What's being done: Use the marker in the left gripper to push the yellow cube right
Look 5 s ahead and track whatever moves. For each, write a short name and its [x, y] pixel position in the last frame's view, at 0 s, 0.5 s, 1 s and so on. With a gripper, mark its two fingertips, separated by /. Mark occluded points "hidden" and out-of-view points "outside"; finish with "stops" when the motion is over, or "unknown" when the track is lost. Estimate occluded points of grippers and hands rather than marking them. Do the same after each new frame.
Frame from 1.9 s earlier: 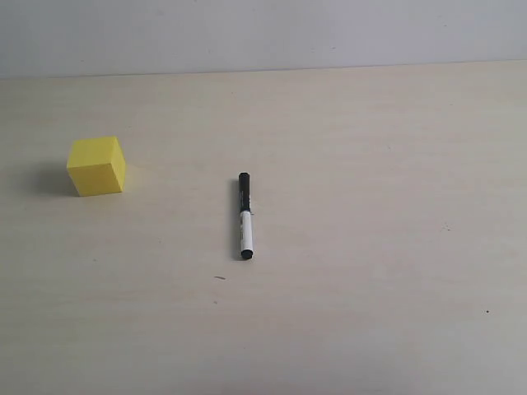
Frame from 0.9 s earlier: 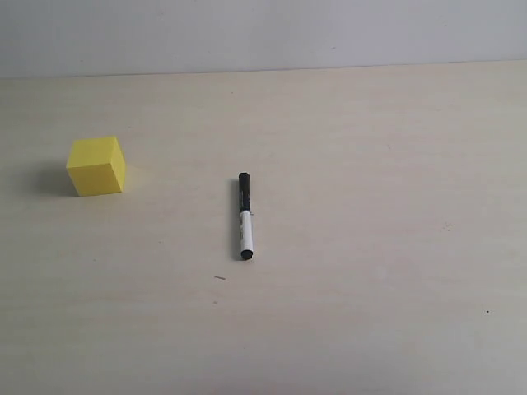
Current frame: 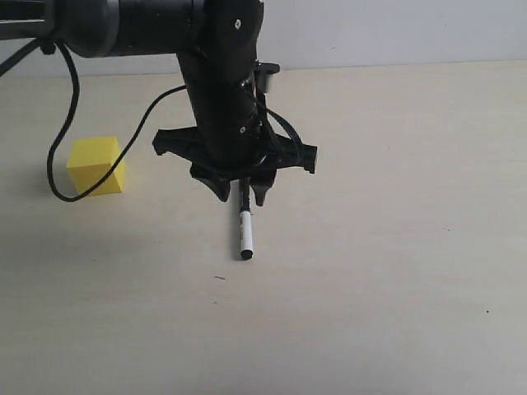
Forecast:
black and white marker: [245, 216] [245, 216] [245, 216] [248, 216] [215, 185] [126, 107] [69, 98] [34, 134] [7, 165] stops
robot's left gripper: [223, 197]/[261, 203] [225, 221]/[264, 225] [226, 232]/[263, 237] [234, 234]/[259, 236] [244, 225]/[259, 229] [156, 109]/[175, 116] outside outside outside stops

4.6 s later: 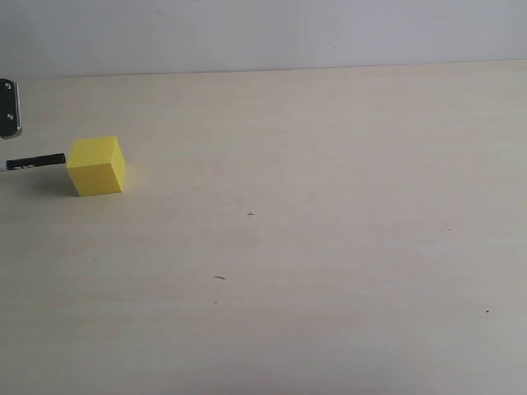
black and white marker: [7, 165] [7, 164] [4, 169] [35, 179] [79, 165] [123, 152] [134, 153] [146, 153] [166, 152] [187, 150] [192, 150]
yellow cube: [96, 166] [96, 166] [96, 166] [110, 165] [154, 157] [198, 150] [213, 149] [229, 149] [248, 149] [261, 149] [268, 148]
robot's left gripper: outside outside outside [21, 175]/[19, 187] [44, 165]/[43, 177] [109, 151]/[107, 164] [112, 146]/[112, 158] [142, 148]/[142, 160] [171, 151]/[169, 163] [159, 147]/[158, 159] [188, 144]/[187, 156]

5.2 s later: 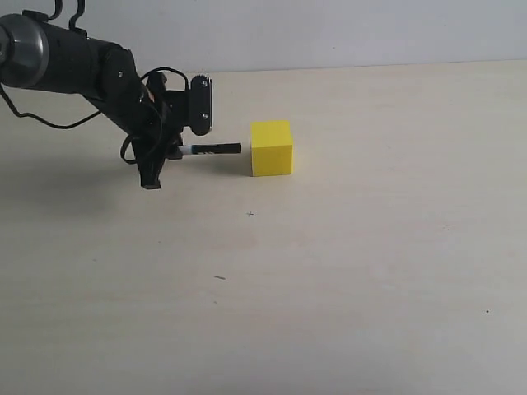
black and white marker: [192, 150] [184, 159] [174, 159] [180, 153] [201, 150] [206, 148] [232, 143] [271, 144] [295, 151] [290, 149] [286, 147]
yellow cube: [271, 148] [271, 148] [271, 148] [272, 148] [281, 148] [299, 147] [316, 147] [342, 147] [366, 147] [370, 146] [375, 144]
robot's left gripper: [180, 151]/[179, 162] [168, 164]/[167, 175] [157, 156]/[156, 168] [155, 153]/[154, 165] [212, 149]/[211, 161] [202, 150]/[202, 162] [202, 148]/[202, 160] [248, 148]/[248, 160] [281, 153]/[282, 165] [283, 151]/[285, 163] [269, 154]/[274, 165]

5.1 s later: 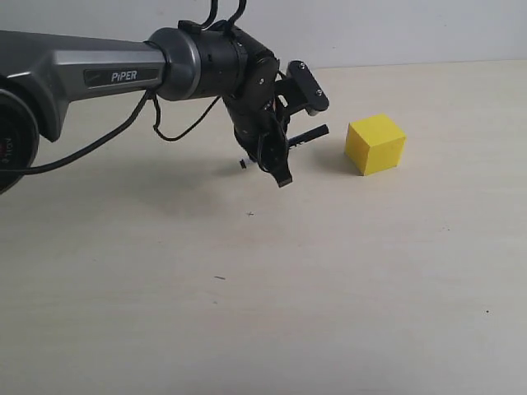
black and white marker: [285, 146] [296, 148] [307, 150] [305, 150] [301, 150] [285, 150] [248, 154] [236, 168] [241, 196] [253, 200] [243, 193]
yellow cube: [375, 144] [382, 143] [389, 142] [392, 142] stops
robot's left gripper: [268, 153]/[273, 163] [306, 151]/[312, 161] [290, 155]/[296, 165] [312, 163]/[317, 174] [280, 166]/[285, 178] [263, 154]/[270, 166] [228, 159]/[237, 170] [224, 190]/[240, 194] [236, 223]/[253, 220] [249, 224]/[265, 221] [240, 218]/[255, 215]

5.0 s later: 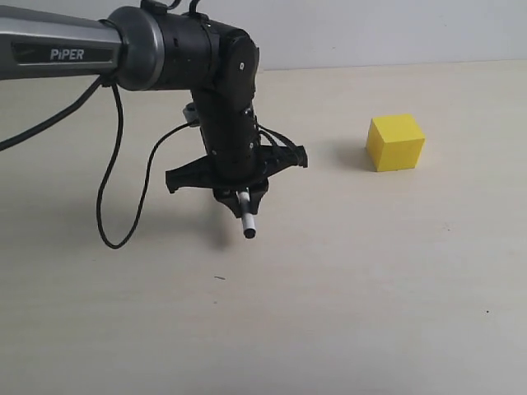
black and white marker: [243, 193] [244, 204] [247, 202] stops
robot's left gripper: [240, 218]/[255, 215] [240, 226]/[255, 224] [240, 225]/[255, 224] [240, 222]/[262, 220] [234, 214]/[273, 214] [275, 161]/[276, 161] [215, 132]/[215, 132] [115, 157]/[116, 157] [113, 154]/[114, 154] outside outside

